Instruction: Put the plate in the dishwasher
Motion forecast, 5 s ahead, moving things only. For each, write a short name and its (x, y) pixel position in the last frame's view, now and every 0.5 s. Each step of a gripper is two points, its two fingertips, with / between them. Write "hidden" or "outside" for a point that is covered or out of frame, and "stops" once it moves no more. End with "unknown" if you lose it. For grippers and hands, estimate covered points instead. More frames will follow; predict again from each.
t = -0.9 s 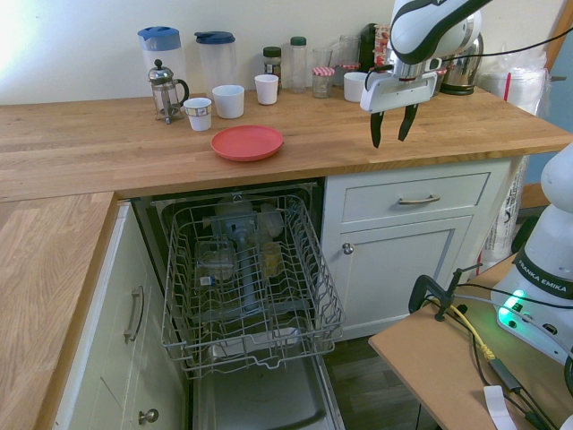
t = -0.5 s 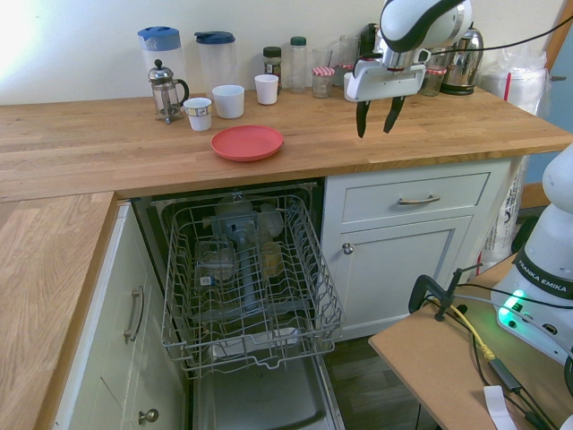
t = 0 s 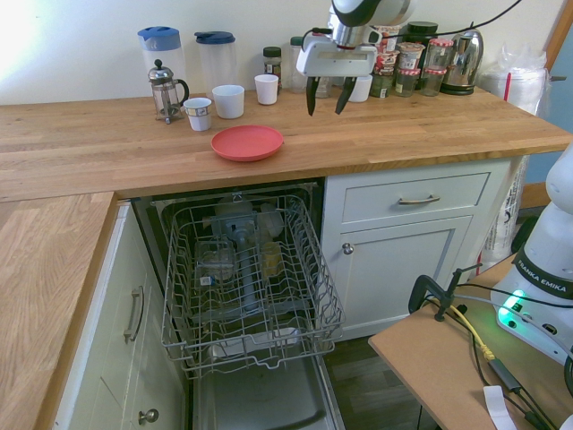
red plate: (247, 142) (247, 142) (247, 142) (247, 142) (247, 142) (247, 142) (244, 143) (244, 142) (244, 125) (244, 116) (246, 123)
robot gripper: (311, 115)/(338, 114) (276, 115)/(303, 118) (267, 126)/(293, 129) (261, 132)/(286, 135) (258, 133)/(283, 136) (262, 136)/(279, 137) (269, 139)/(275, 138) (271, 137)/(275, 136) (271, 115)/(275, 114) (267, 97)/(271, 96) (260, 93)/(263, 93)

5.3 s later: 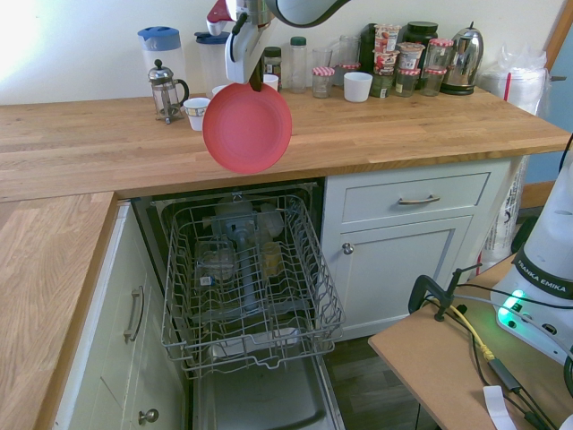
red plate: (247, 127) (238, 174) (211, 210) (211, 233) (217, 254) (218, 271) (217, 283) hidden hidden (221, 294) hidden
robot gripper: (256, 90)/(259, 90) (236, 134)/(238, 133) (202, 179)/(205, 177) (201, 212)/(203, 209) (205, 243)/(207, 239) (207, 263)/(209, 260) (208, 273)/(209, 270) (206, 282)/(208, 278) (206, 294)/(209, 287) (205, 302)/(209, 279) (201, 300)/(205, 267)

